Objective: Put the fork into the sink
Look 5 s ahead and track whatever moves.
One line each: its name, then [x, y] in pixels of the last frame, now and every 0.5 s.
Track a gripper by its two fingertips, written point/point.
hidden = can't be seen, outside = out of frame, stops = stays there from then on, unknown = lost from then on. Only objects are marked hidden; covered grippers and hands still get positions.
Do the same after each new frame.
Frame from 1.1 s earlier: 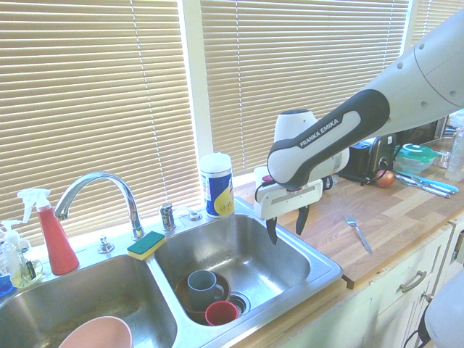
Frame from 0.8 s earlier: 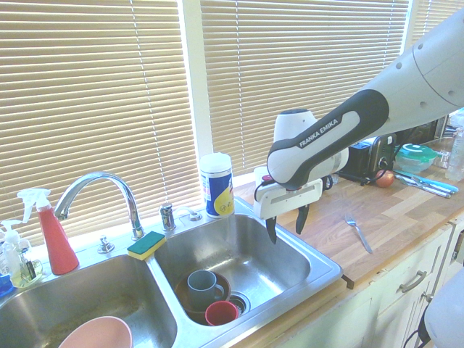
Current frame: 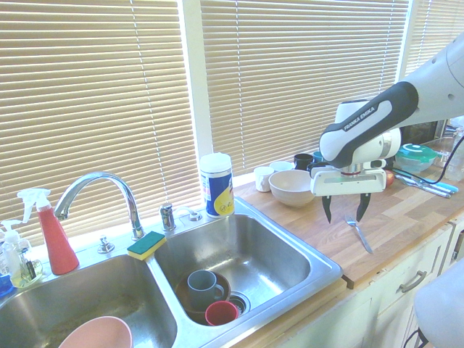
silver fork: [359, 233] [359, 233] [359, 233] [356, 233] [353, 233] [350, 229] [328, 205] [277, 212] [238, 254] [234, 283] [238, 293]
white gripper with black fingers: [330, 223]/[358, 221] [338, 231]/[364, 229] [340, 233]/[366, 232] [343, 233]/[361, 232] [347, 233]/[356, 233] [348, 230]/[351, 229] [327, 207]/[330, 206] [275, 213]/[278, 212] [236, 255]/[239, 254] [232, 283]/[235, 282] [237, 292]/[241, 291]

